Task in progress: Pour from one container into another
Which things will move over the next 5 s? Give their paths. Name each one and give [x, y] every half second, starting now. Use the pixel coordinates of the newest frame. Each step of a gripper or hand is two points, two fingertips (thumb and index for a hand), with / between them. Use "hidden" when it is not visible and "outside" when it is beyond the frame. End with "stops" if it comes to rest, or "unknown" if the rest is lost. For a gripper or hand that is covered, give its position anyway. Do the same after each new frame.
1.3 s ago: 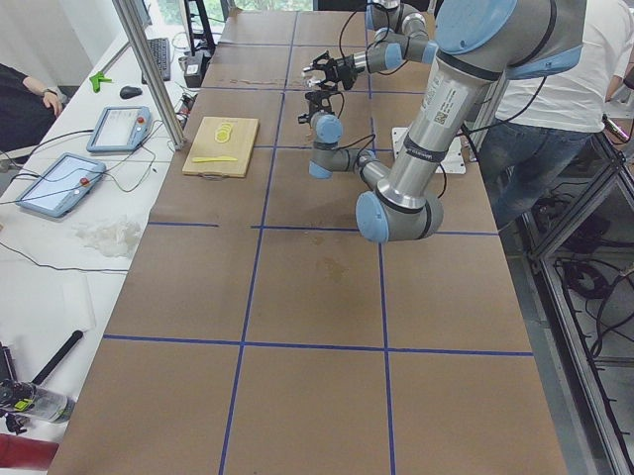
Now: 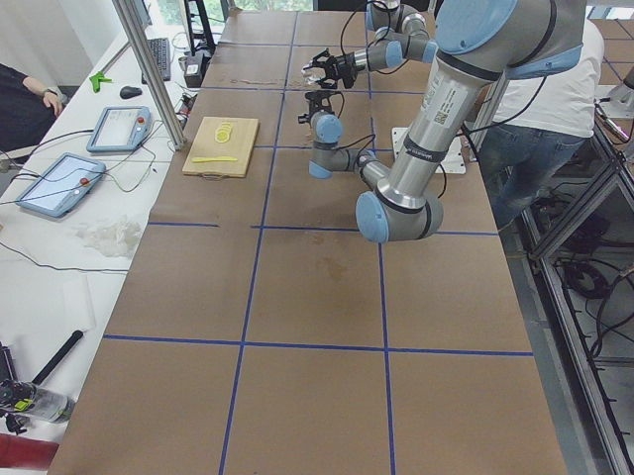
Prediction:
small clear glass cup: [311, 75] [309, 73] [307, 71] [304, 68] stops
steel jigger: [315, 95] [315, 96] [315, 96] [315, 97] [308, 99] [304, 118] [301, 141] [298, 164] [291, 172] [298, 186] [307, 201]
robot's left gripper: [310, 116]/[315, 115] [310, 116]/[315, 115] [310, 116]/[315, 116] [309, 116]/[314, 115] [304, 114]/[309, 113] [299, 127]/[304, 126] [304, 155]/[309, 154] [295, 171]/[301, 168] [286, 179]/[290, 175] [295, 195]/[298, 191] [301, 214]/[304, 210]

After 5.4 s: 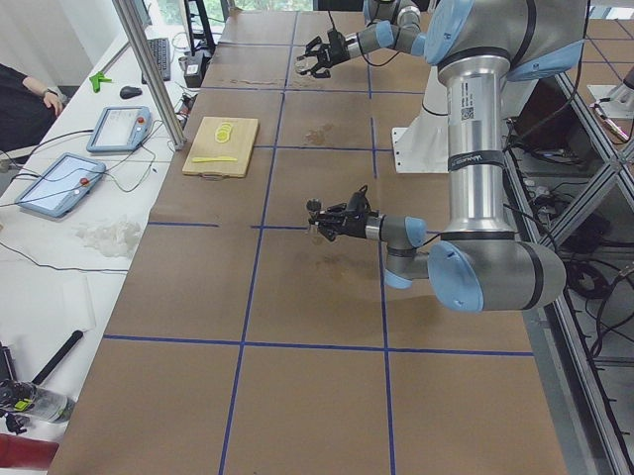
steel jigger: [314, 214] [320, 216] [326, 218] [330, 218] [331, 218] [332, 218] [333, 220] stops
robot's left gripper: [308, 221]/[310, 216] [320, 225]/[322, 220] [323, 225]/[325, 220] [324, 225]/[326, 220] [326, 224]/[328, 219] [327, 224]/[330, 219] [329, 225]/[331, 221] stops

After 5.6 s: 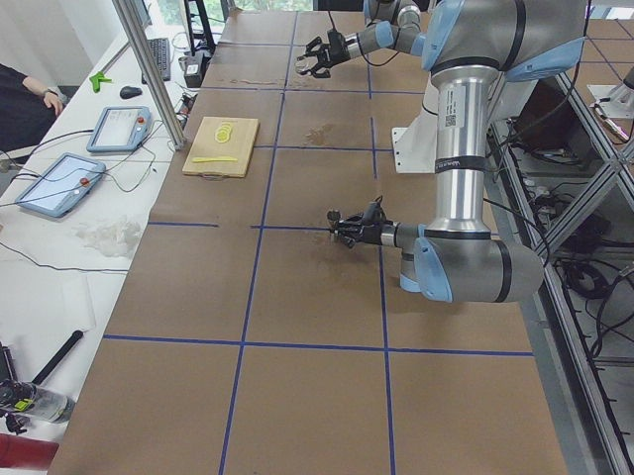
seated person's hand: [48, 106]/[56, 114] [48, 106]/[56, 114] [48, 106]/[56, 114] [48, 106]/[56, 114] [48, 106]/[56, 114] [48, 106]/[57, 113] [47, 104]/[55, 111] [31, 89]/[34, 98] [14, 74]/[13, 85] [4, 65]/[0, 77] outside
robot's left gripper: [329, 230]/[331, 225] [329, 230]/[331, 225] [329, 230]/[331, 225] [328, 233]/[333, 222] [328, 236]/[338, 218] [327, 230]/[336, 210] [325, 223]/[335, 202] [324, 218]/[336, 198] [313, 224]/[333, 209] [281, 240]/[305, 231] [247, 258]/[273, 249]

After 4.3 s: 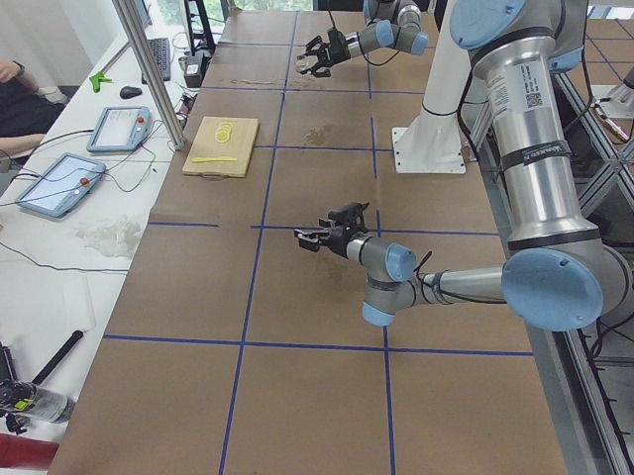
small clear glass cup: [301, 66] [301, 66] [301, 66] [301, 66] [301, 66] [302, 66] [303, 66] [306, 65] [309, 65] [311, 69] [313, 75]
robot's left gripper: [296, 232]/[318, 222] [260, 253]/[285, 244] [210, 264]/[241, 257] [191, 301]/[224, 288] [218, 351]/[245, 326] [247, 354]/[264, 319] [246, 348]/[260, 312] stops
robot's right gripper: [300, 75]/[297, 62] [300, 75]/[297, 62] [300, 75]/[297, 62] [300, 75]/[297, 62] [300, 75]/[297, 63] [300, 75]/[297, 63] [301, 74]/[298, 63] [304, 72]/[301, 62] [306, 73]/[304, 64] [308, 75]/[307, 68] [309, 81]/[309, 74]

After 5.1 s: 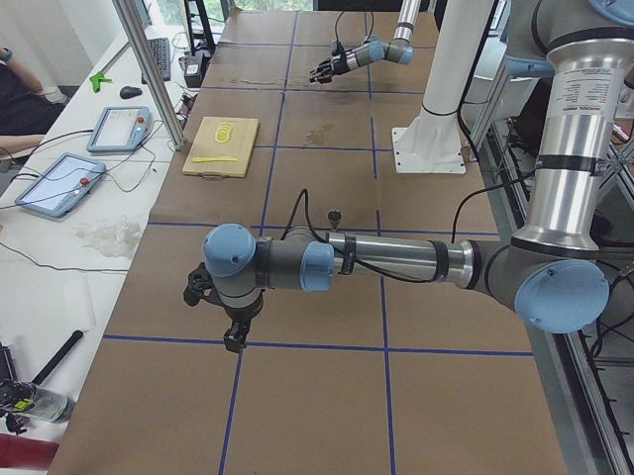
robot's right gripper: [309, 83]/[310, 76] [312, 85]/[312, 79] [315, 89]/[315, 83] [315, 89]/[316, 83] [317, 91]/[318, 80] [315, 87]/[316, 76] [314, 83]/[315, 71] [305, 80]/[304, 66] [291, 58]/[290, 45] [289, 23]/[287, 12] [302, 5]/outside

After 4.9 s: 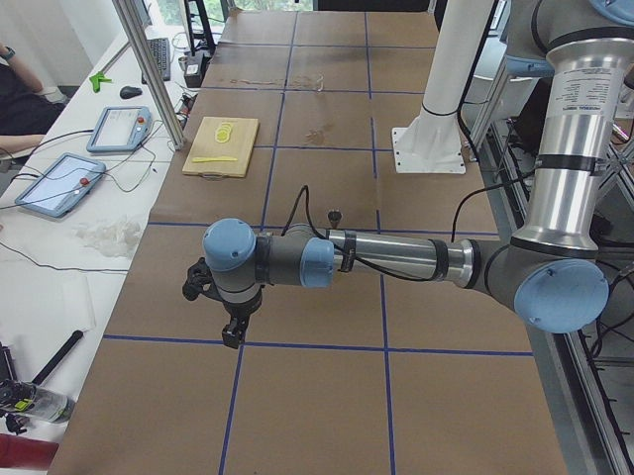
robot's left gripper: [240, 341]/[256, 306] [240, 341]/[256, 306] [241, 343]/[257, 308] [244, 345]/[259, 309] [253, 352]/[266, 316] [259, 356]/[272, 320] [262, 359]/[274, 322] [267, 362]/[279, 325] [267, 361]/[278, 324] [265, 357]/[277, 321] [265, 356]/[277, 320]
robot's right gripper: [296, 7]/outside [321, 9]/[320, 0] [328, 9]/[328, 0] stops

